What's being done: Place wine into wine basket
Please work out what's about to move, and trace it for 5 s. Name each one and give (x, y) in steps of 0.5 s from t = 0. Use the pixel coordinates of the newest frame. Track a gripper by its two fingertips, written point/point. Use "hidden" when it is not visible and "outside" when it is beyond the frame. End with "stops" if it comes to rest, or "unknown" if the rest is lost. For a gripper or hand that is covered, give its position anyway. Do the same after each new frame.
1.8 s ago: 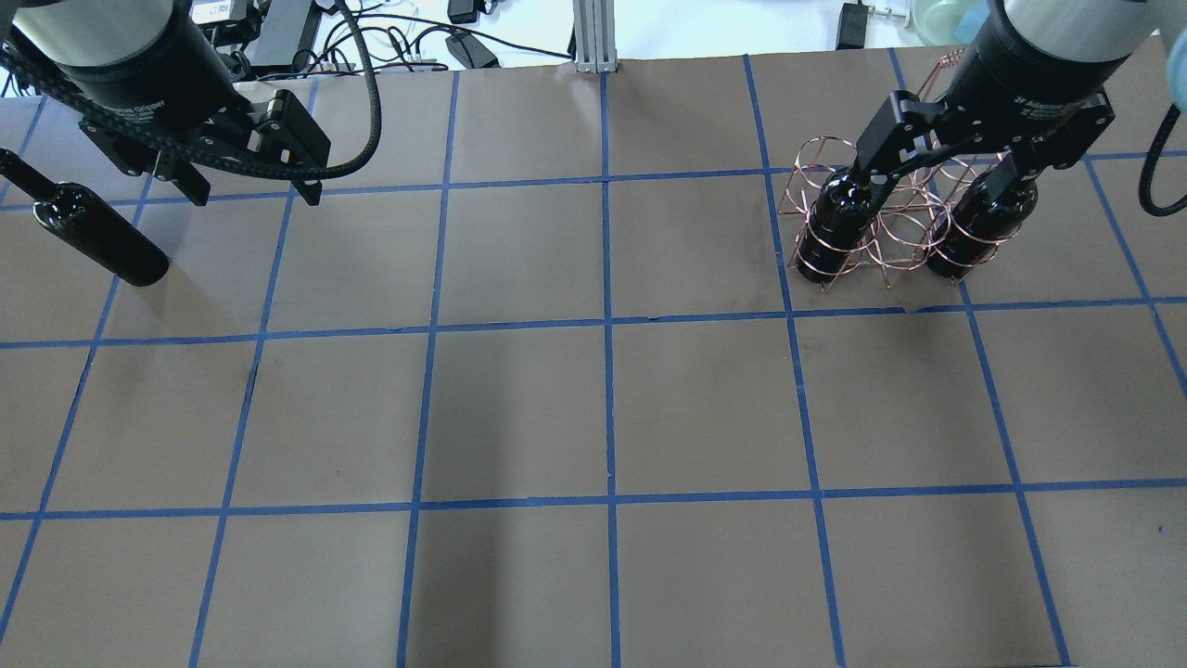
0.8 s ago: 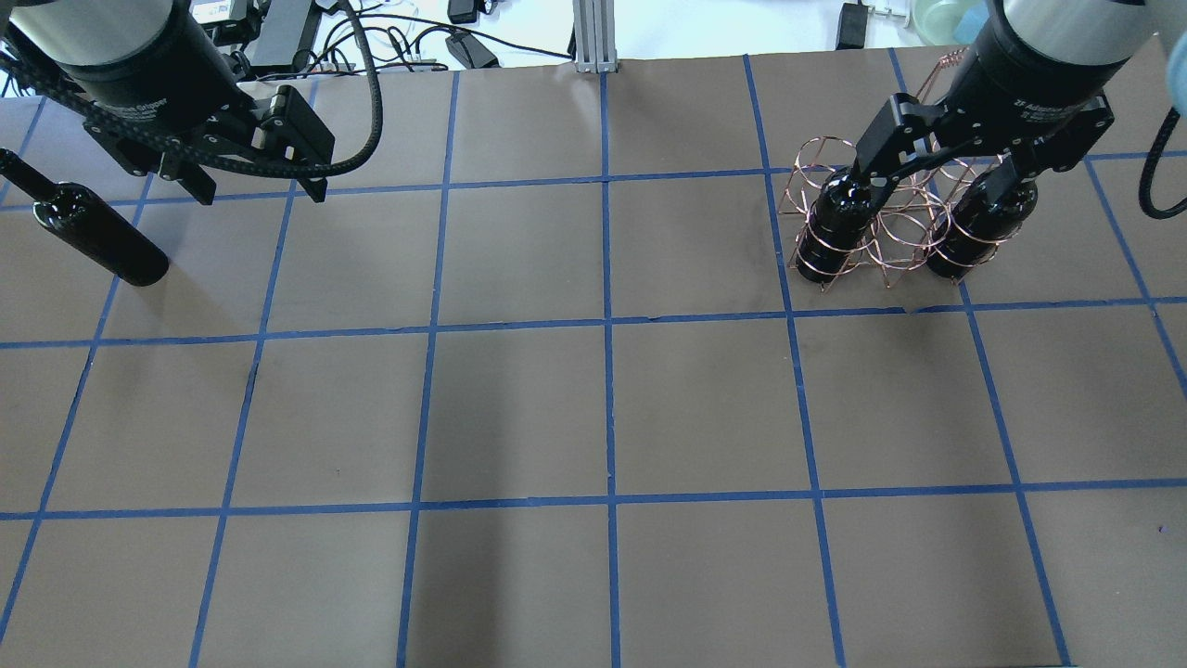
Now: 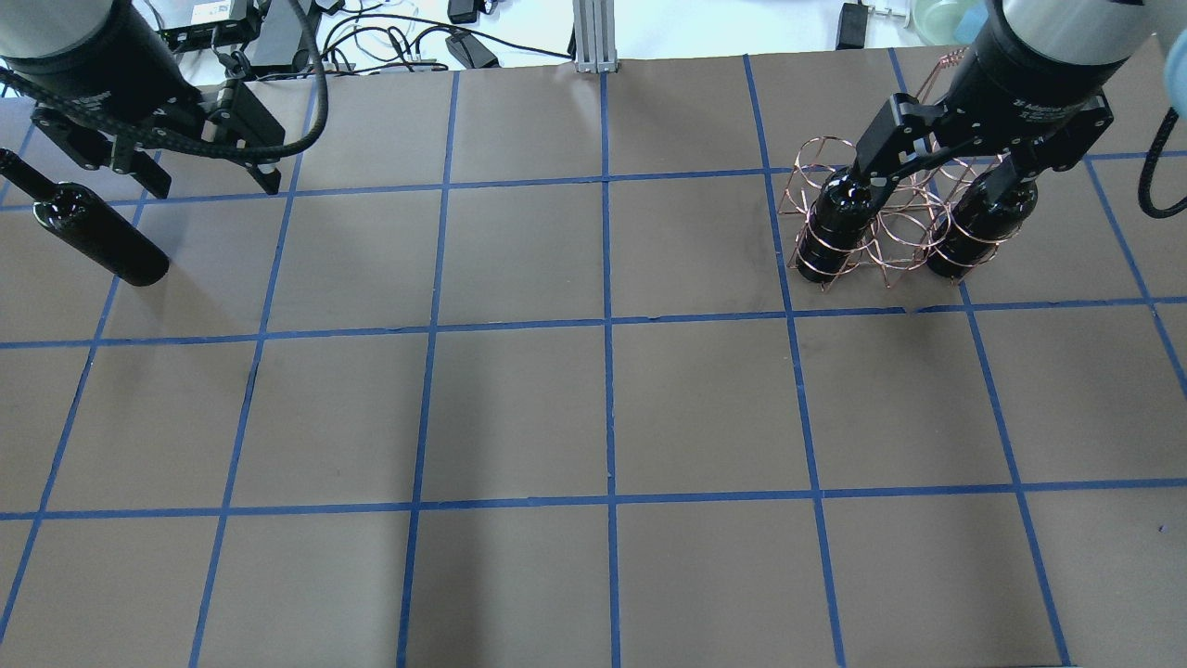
robot's left gripper: (165, 188)/(267, 184) (3, 198)/(100, 190) outside/(51, 185) outside/(7, 154) outside/(16, 159) outside/(43, 165) outside/(48, 172) (8, 178)/(41, 176) (13, 174)/(39, 172) outside/(48, 165) (15, 166)/(39, 165)

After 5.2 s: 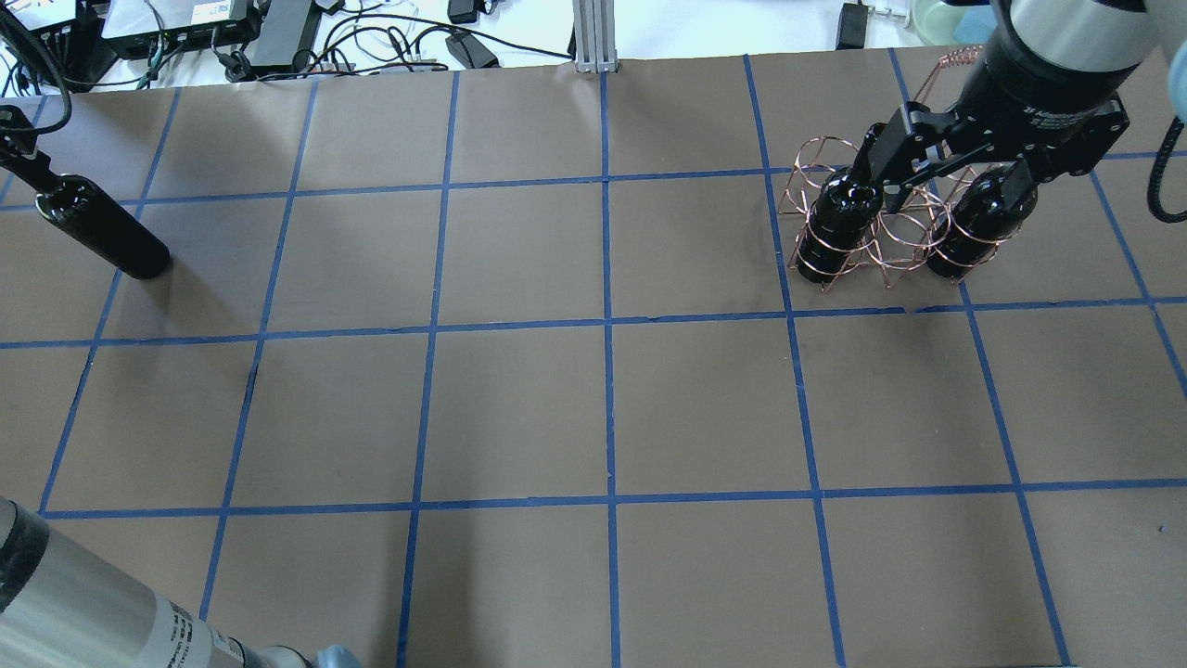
dark wine bottle: (97, 219) (165, 195) (318, 208) (389, 273) (418, 338) (423, 356) (424, 361) (427, 386) stops
robot's left gripper: (17, 161)/(42, 161) (94, 127)/(120, 124) (251, 146)/(278, 140) (364, 238)/(393, 232) (374, 291)/(404, 287) (378, 298)/(407, 294) (380, 307)/(409, 303) (360, 304)/(423, 296) (290, 234)/(384, 220) (143, 180)/(243, 165) (30, 203)/(135, 191)
robot's right gripper: (894, 202)/(1004, 198) (892, 208)/(1000, 203) (889, 216)/(997, 211) (888, 219)/(996, 214) (888, 218)/(996, 214) (885, 213)/(992, 209) (869, 177)/(977, 171) (760, 140)/(863, 137) (595, 185)/(692, 190) (554, 218)/(646, 227) (447, 221)/(540, 231)

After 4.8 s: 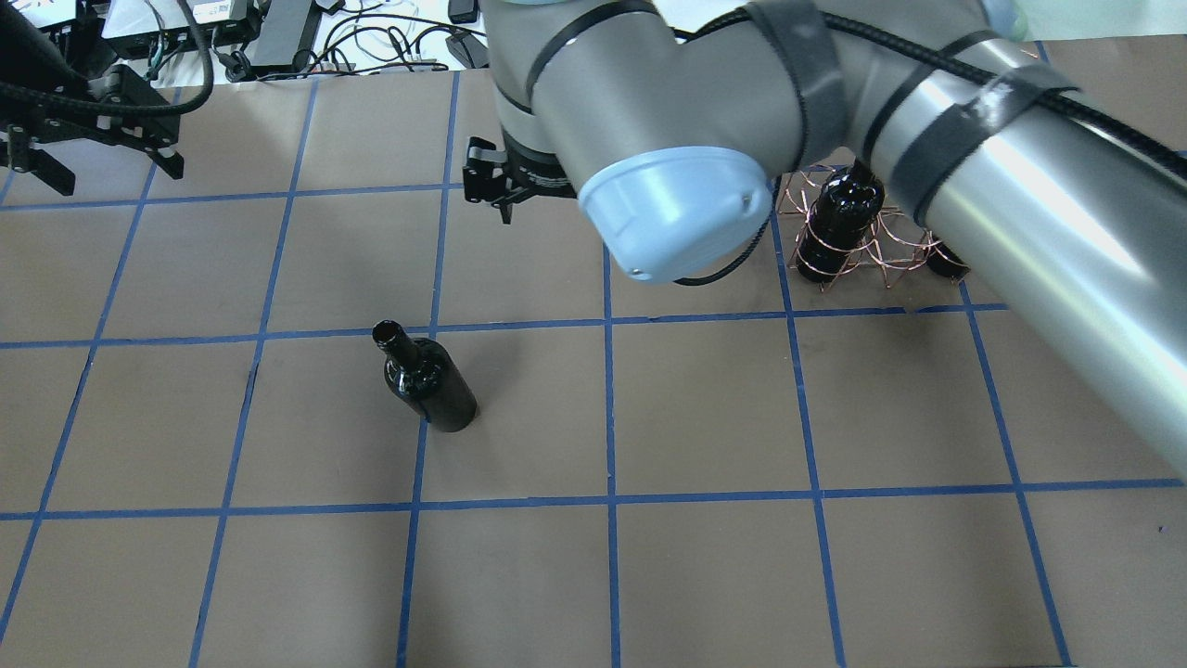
dark wine bottle: (427, 379) (427, 379) (427, 379) (427, 379) (427, 379) (474, 357) (566, 315) (658, 273) (768, 245) (892, 216) (948, 196)
robot's left gripper: (75, 185)/(177, 170) outside/(104, 218) outside/(95, 226) outside/(105, 223) (1, 235)/(108, 225) (4, 236)/(111, 226) (10, 234)/(116, 225) (96, 218)/(202, 213) (194, 214)/(294, 201) (219, 221)/(319, 205) (244, 224)/(343, 212)
robot's right gripper: (515, 214)/(608, 223) (394, 254)/(484, 263) (377, 295)/(463, 300) (372, 321)/(456, 322) (383, 333)/(437, 333) (393, 342)/(423, 342) (449, 287)/(480, 286) (634, 222)/(666, 219) (777, 185)/(810, 179) (899, 154)/(932, 145) (973, 126)/(1006, 117)

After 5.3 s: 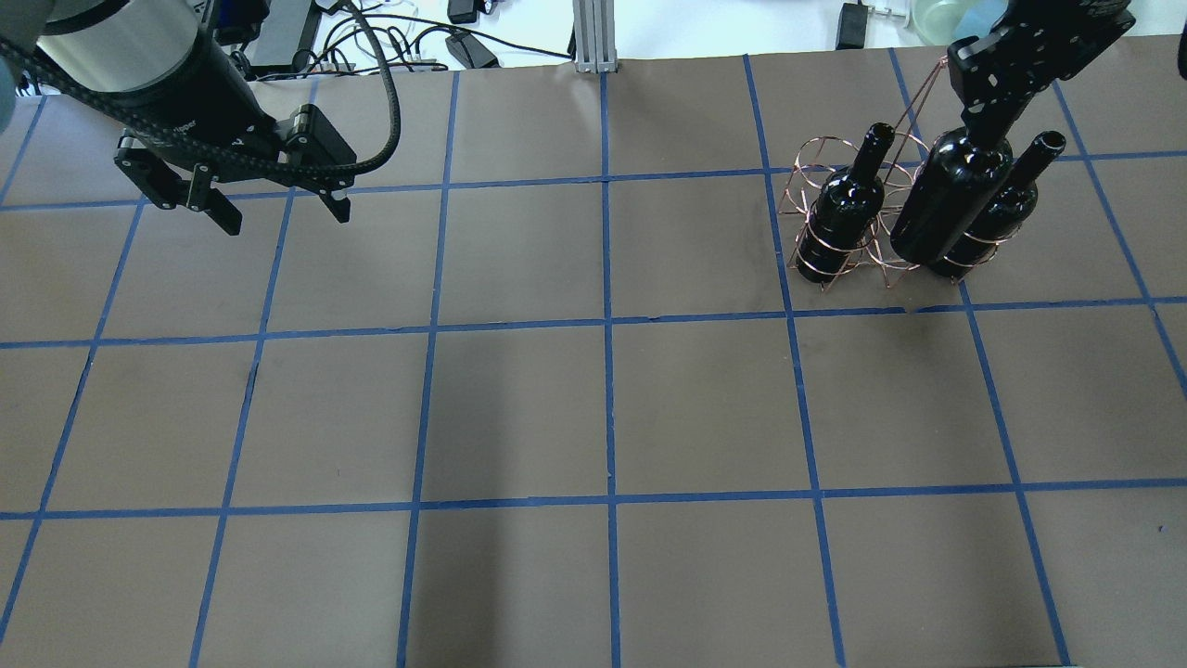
dark wine bottle: (953, 186) (944, 152) (956, 160) (936, 173) (923, 196) (921, 209) (927, 215) stops
robot's left gripper: (244, 231)/(344, 219) (220, 229)/(322, 221) stops
robot's right gripper: (973, 91)/(1006, 81) (967, 84)/(998, 75) (978, 91)/(1008, 83) (961, 104)/(989, 97) (938, 127)/(964, 121) (931, 129)/(964, 122) (919, 120)/(996, 102) (922, 118)/(1010, 101) (913, 154)/(1015, 146) (905, 169)/(1011, 163) (866, 146)/(971, 142)

